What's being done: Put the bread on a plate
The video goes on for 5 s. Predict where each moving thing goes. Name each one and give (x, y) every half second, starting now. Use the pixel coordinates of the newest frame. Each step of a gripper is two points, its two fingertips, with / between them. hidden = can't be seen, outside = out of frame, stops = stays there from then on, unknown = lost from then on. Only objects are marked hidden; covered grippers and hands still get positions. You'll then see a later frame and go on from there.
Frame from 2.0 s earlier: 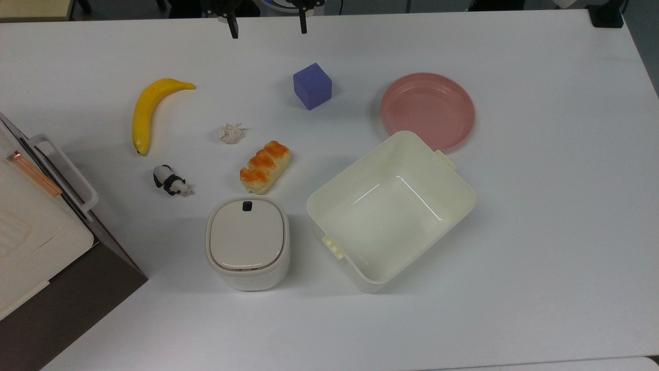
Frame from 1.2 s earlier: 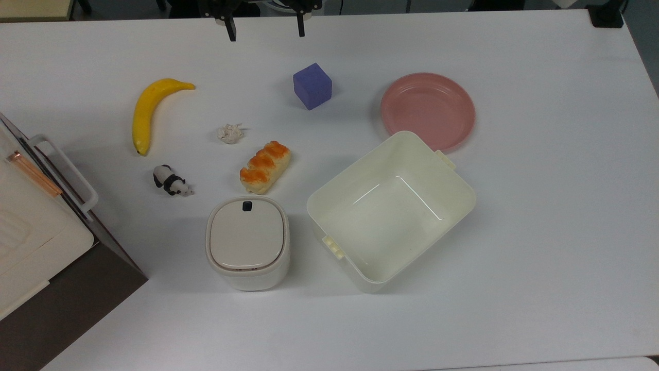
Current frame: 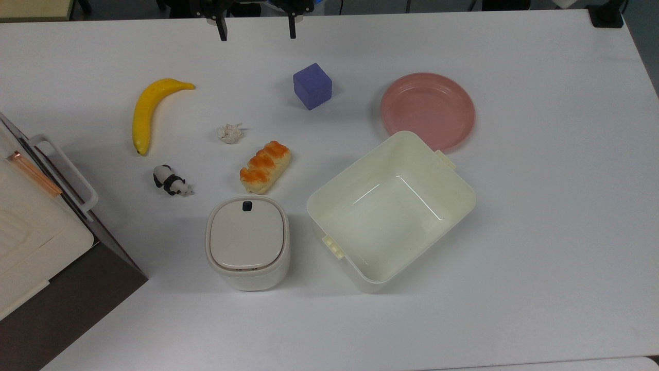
gripper: (227, 36)/(290, 34) (228, 38)/(290, 36) (235, 61)/(295, 59) (249, 99)/(302, 96) (252, 134)/(302, 132) (246, 158)/(293, 157) (248, 157)/(293, 156) (243, 161)/(287, 160) (241, 165)/(282, 165) (254, 169)/(272, 168) (253, 171)/(262, 171)

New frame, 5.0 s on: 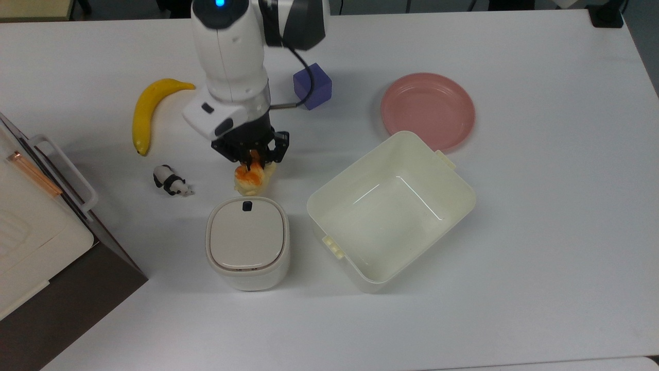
golden bread roll: (257, 169) (303, 98) (366, 68) (418, 53) (428, 71) (425, 84) (435, 90) stops
gripper: (253, 171)/(262, 171) (300, 98)/(309, 97) (363, 66)/(371, 63) (415, 48)/(421, 45) (427, 70)/(431, 66) (423, 86)/(428, 82) (418, 92)/(439, 77) (404, 97)/(440, 76) (283, 87)/(336, 78) (256, 80)/(313, 75) (230, 65)/(292, 64)

